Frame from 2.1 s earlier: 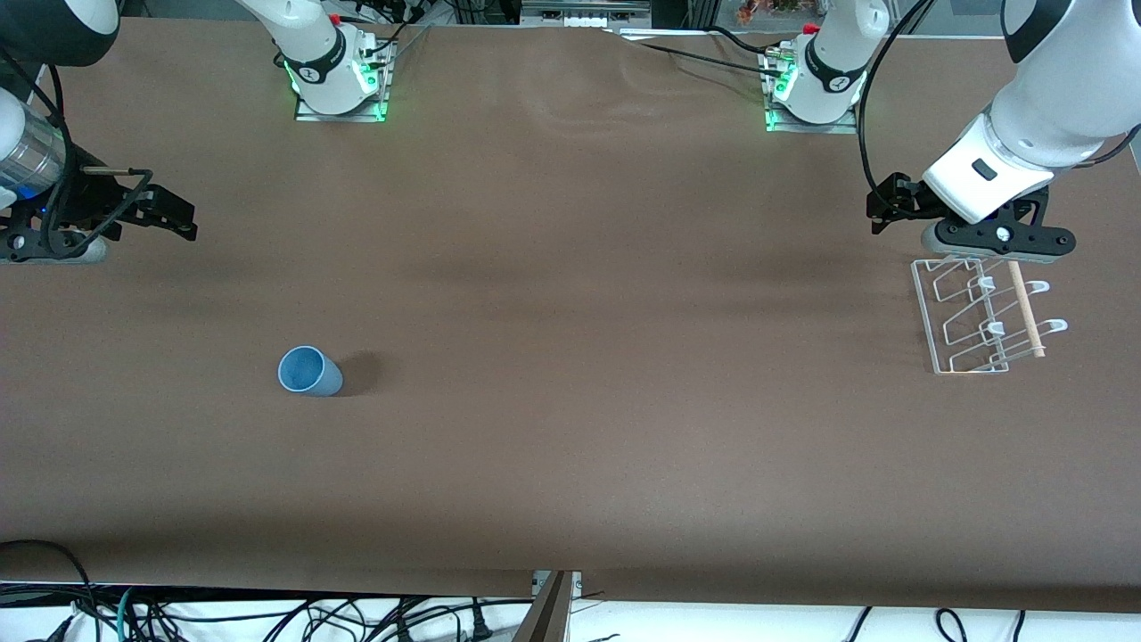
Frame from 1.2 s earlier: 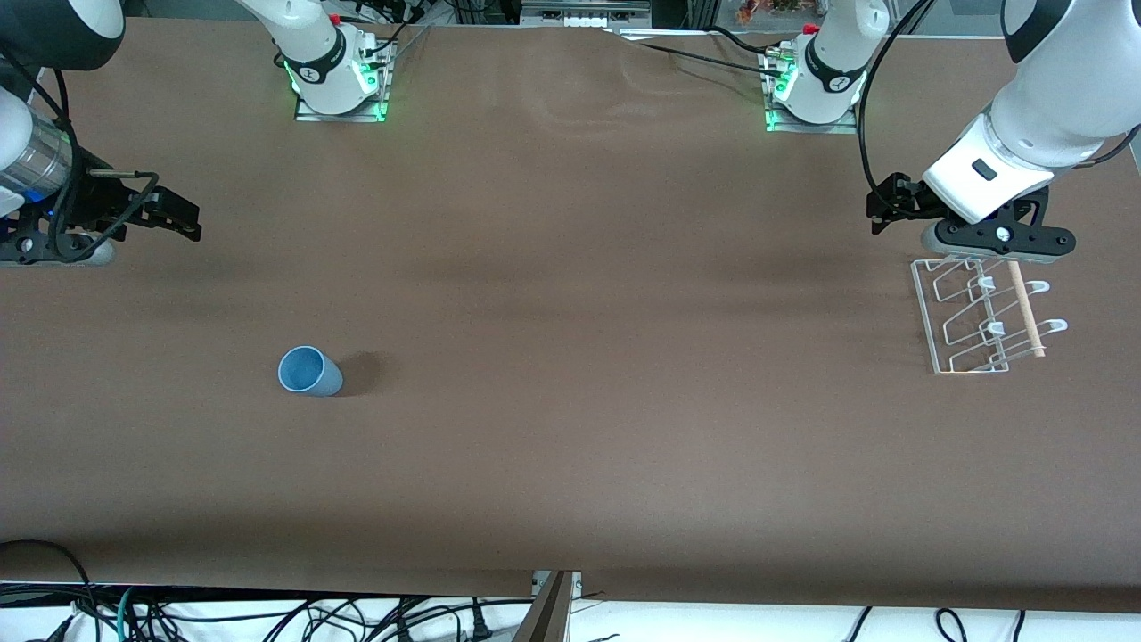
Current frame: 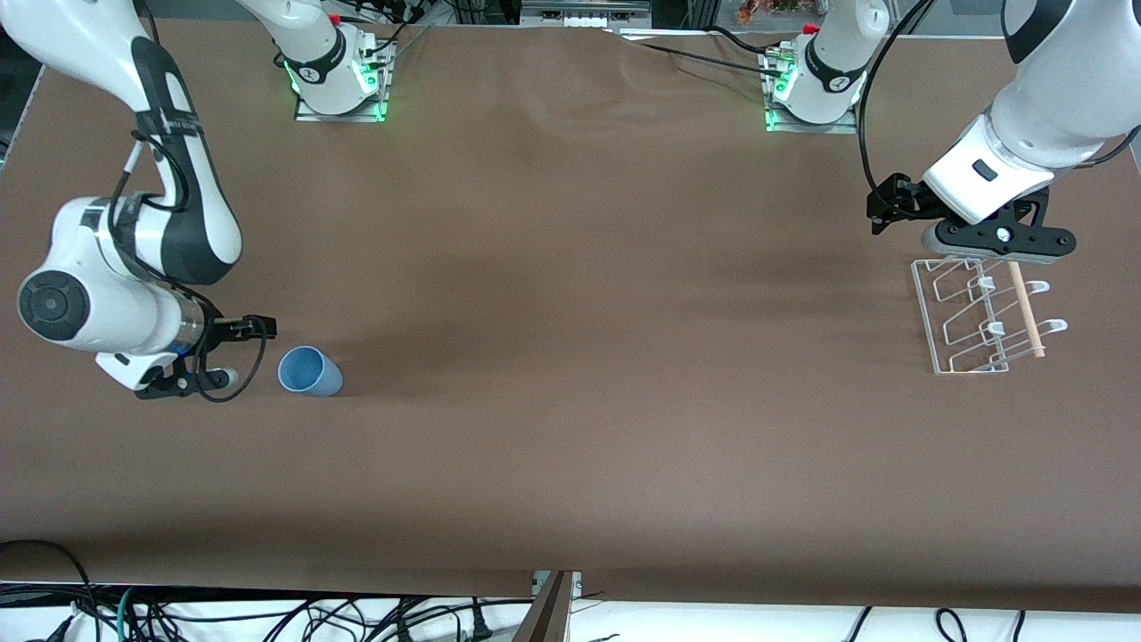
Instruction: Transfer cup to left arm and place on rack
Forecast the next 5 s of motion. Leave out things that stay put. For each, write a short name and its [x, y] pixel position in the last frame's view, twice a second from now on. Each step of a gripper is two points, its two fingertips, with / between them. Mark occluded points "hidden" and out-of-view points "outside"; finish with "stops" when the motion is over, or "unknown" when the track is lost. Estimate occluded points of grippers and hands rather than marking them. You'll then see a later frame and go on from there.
blue cup: [310, 371] [310, 371] [310, 371] [310, 371] [311, 373] [312, 372] [318, 364] [364, 351] [456, 337] [567, 311] [621, 295]
robot's left gripper: [876, 227]/[947, 235] [876, 227]/[947, 235] [876, 227]/[947, 235] [876, 227]/[947, 235] [877, 227]/[948, 235] [869, 225]/[940, 234] [869, 225]/[940, 234] [869, 225]/[940, 234] [865, 229]/[935, 239] [795, 240]/[853, 253] [753, 259]/[797, 295]
robot's right gripper: [216, 340]/[269, 333] [226, 353]/[278, 346] [241, 362]/[291, 354] [241, 363]/[291, 355] [244, 367]/[294, 359] [264, 367]/[300, 363] [294, 365]/[298, 365] [333, 346]/[336, 346] [440, 333]/[442, 334] [556, 292]/[559, 295] [601, 279]/[604, 281]

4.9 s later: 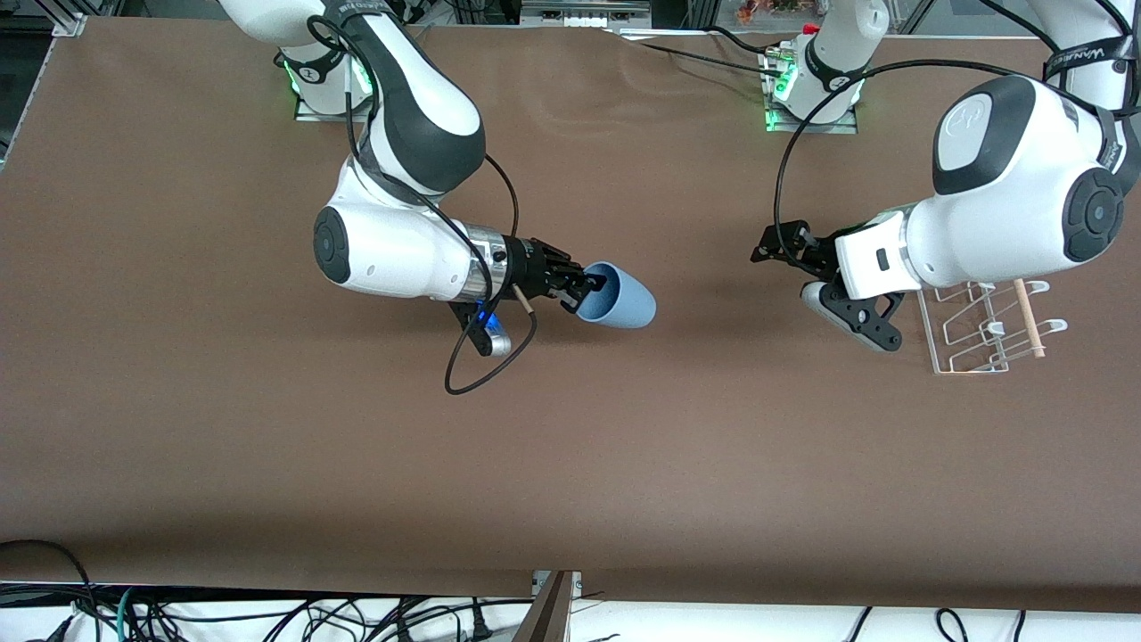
blue cup: [617, 298] [653, 270] [669, 267] [670, 271] [667, 273] [668, 271] [672, 269] [704, 273] [778, 297] hidden hidden
robot's left gripper: [755, 255]/[800, 288] [712, 274]/[738, 331] [683, 254]/[696, 320] [683, 248]/[686, 313] [671, 252]/[670, 304] [671, 251]/[669, 300] [674, 246]/[672, 296] [712, 253]/[710, 302] [787, 277]/[788, 323] [888, 290]/[892, 335] [981, 255]/[1002, 298]
robot's right gripper: [599, 279]/[601, 282] [634, 254]/[637, 256] [652, 250]/[654, 253] [653, 253]/[655, 256] [652, 253]/[654, 256] [638, 262]/[647, 274] [514, 299]/[539, 344] [307, 333]/[336, 373] [222, 311]/[265, 342] [170, 248]/[230, 261] [110, 242]/[175, 243]

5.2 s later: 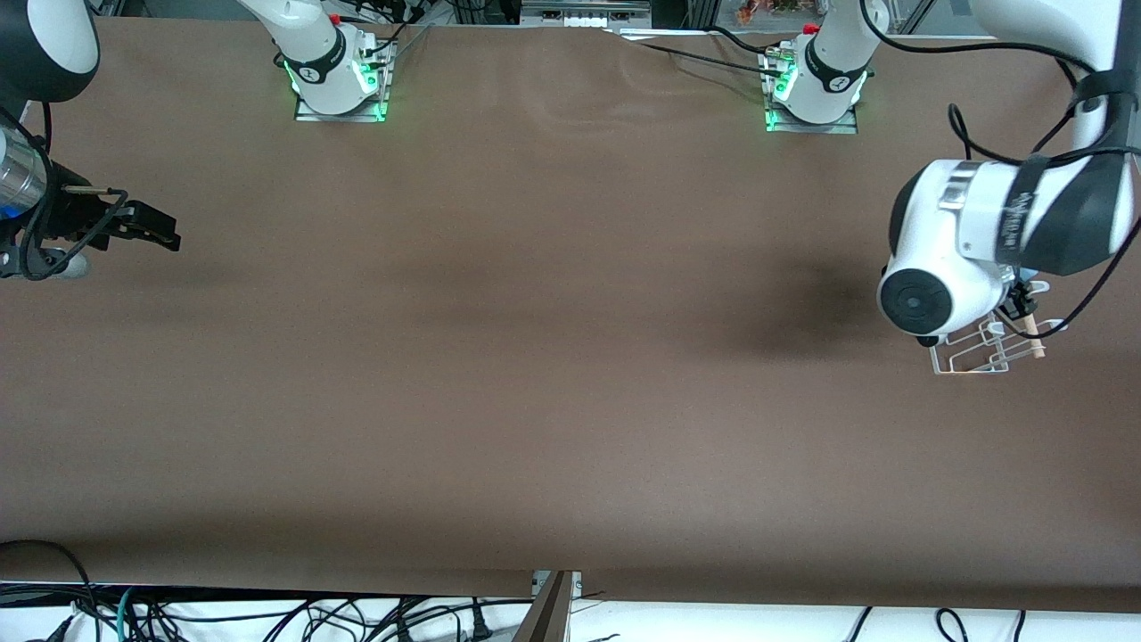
blue cup: hidden hidden [1002, 225] [997, 226] [985, 241] [954, 262] hidden hidden [954, 262] stops
robot's left gripper: [997, 240]/[1022, 281] [1006, 225]/[1030, 263] [1005, 207]/[1025, 242] [1002, 212]/[1021, 245] [997, 211]/[1021, 252] [989, 215]/[1026, 251] [936, 245]/[997, 271] [902, 282]/[970, 308] [907, 304]/[979, 315] [926, 283]/[998, 289] unknown
robot's right gripper: [110, 244]/[174, 245] [123, 246]/[189, 245] [169, 241]/[235, 233] [173, 239]/[240, 234] [159, 239]/[226, 232] stops

